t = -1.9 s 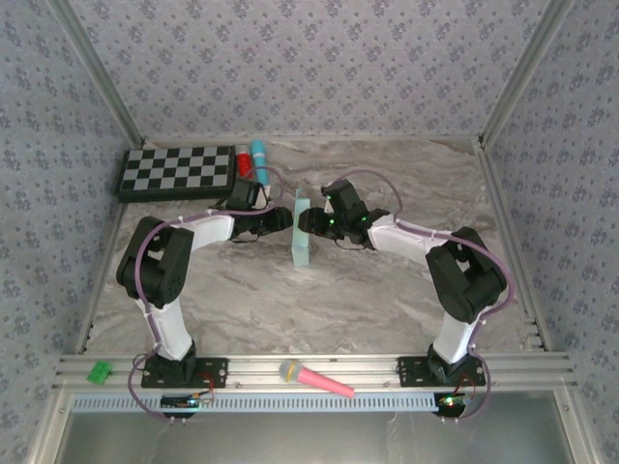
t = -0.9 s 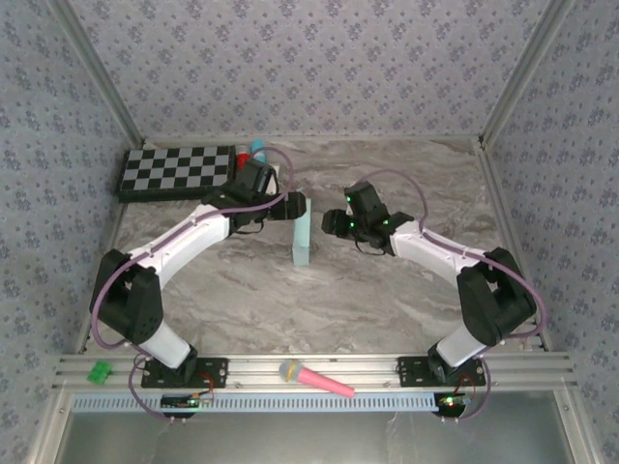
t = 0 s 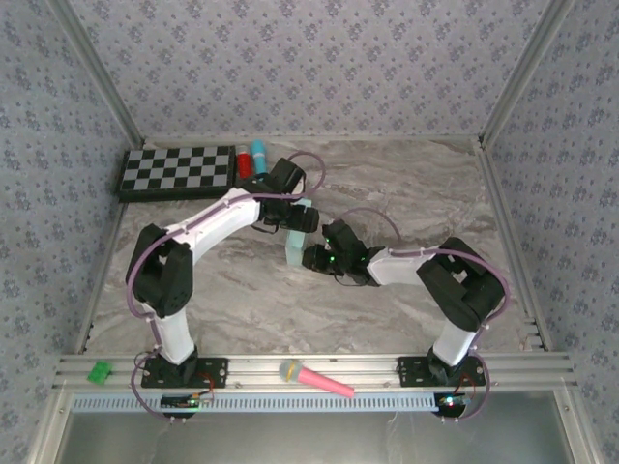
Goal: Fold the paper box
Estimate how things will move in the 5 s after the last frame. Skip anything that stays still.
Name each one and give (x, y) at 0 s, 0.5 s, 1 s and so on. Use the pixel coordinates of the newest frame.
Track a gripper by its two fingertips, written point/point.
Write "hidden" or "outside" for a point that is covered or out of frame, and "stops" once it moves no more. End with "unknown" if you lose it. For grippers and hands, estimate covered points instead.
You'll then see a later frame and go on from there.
light blue paper box: (298, 233) (297, 232) (299, 233) (306, 236) (310, 239) stops
robot's left gripper: (284, 221)/(310, 225) (289, 223)/(309, 231) (290, 223)/(303, 231) (302, 226)/(309, 238) (307, 231)/(309, 247) (308, 224)/(311, 243) (294, 204)/(303, 227) (248, 210)/(271, 216) (254, 233)/(271, 231) (262, 230)/(277, 228) (269, 236)/(281, 234)
robot's right gripper: (305, 259)/(312, 261) (335, 249)/(344, 252) (353, 248)/(362, 251) (362, 248)/(371, 252) (367, 251)/(377, 255) (370, 251)/(379, 256) (368, 232)/(379, 235) (357, 209)/(368, 209) (344, 215)/(355, 214) (342, 219)/(352, 218) (339, 227)/(349, 225)

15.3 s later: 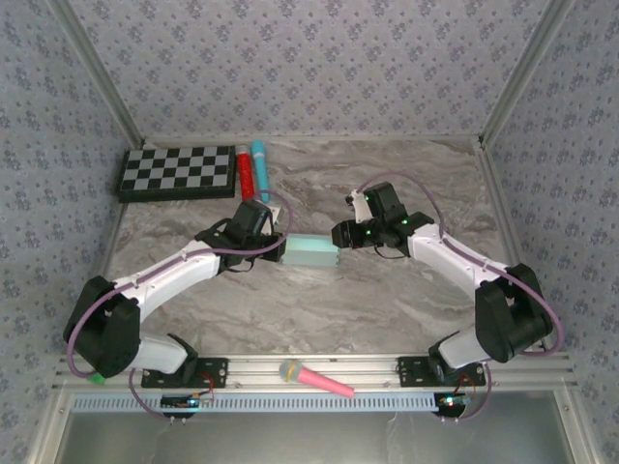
robot's left gripper: (278, 244)/(281, 244) (274, 245)/(280, 246) (267, 238)/(279, 240) (270, 232)/(285, 232) (272, 235)/(285, 235) (272, 236)/(286, 236) stops
robot's right gripper: (334, 237)/(346, 236) (333, 237)/(345, 235) (333, 236)/(344, 235) (332, 236)/(344, 235) (332, 236)/(344, 235) (333, 235)/(346, 233) (338, 239)/(353, 238) (336, 246)/(350, 245) (334, 250)/(348, 250) (335, 241)/(348, 242) (335, 250)/(348, 251)

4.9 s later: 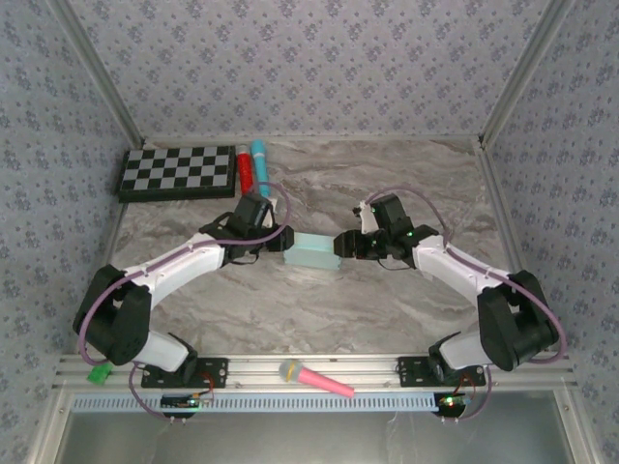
light blue paper box: (312, 250) (313, 249) (314, 245) (314, 241) (312, 238) (310, 236) (309, 236) (309, 237) (308, 236) (305, 232) (302, 224)
robot's left gripper: (276, 238)/(289, 238) (277, 238)/(290, 238) (277, 238)/(290, 238) (279, 240)/(292, 240) (277, 240)/(292, 241) (274, 239)/(290, 240) (271, 218)/(300, 229) (290, 218)/(311, 235) (300, 226)/(314, 241) (300, 226)/(309, 237) (294, 208)/(301, 221)
robot's right gripper: (335, 248)/(348, 250) (336, 250)/(349, 251) (339, 243)/(352, 244) (341, 232)/(354, 232) (341, 229)/(355, 228) (346, 226)/(359, 226) (344, 219)/(357, 220) (363, 235)/(376, 237) (371, 242)/(385, 245) (375, 245)/(388, 248) (378, 243)/(391, 247)

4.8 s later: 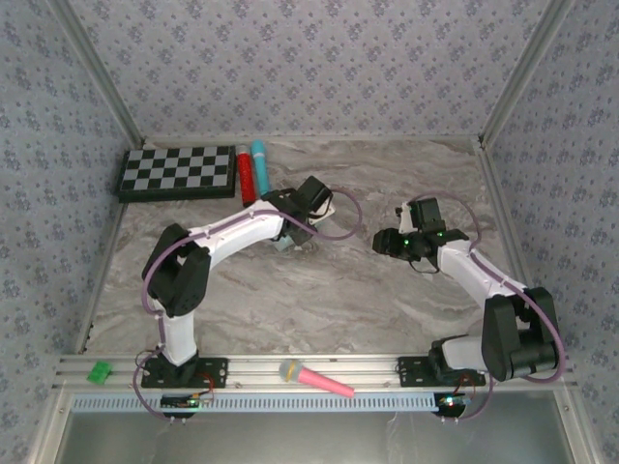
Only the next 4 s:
robot's left gripper: (295, 218)/(303, 230) (298, 203)/(303, 216) (306, 211)/(309, 223) (309, 217)/(312, 230) (307, 215)/(312, 234) (306, 210)/(314, 233) (303, 204)/(319, 232) (256, 192)/(290, 207) (184, 222)/(221, 222)
robot's right gripper: (376, 244)/(389, 248) (383, 241)/(396, 245) (388, 243)/(401, 247) (389, 245)/(402, 250) (389, 245)/(402, 251) (389, 246)/(402, 251) (389, 247)/(402, 252) (389, 246)/(403, 251) (412, 233)/(429, 238)

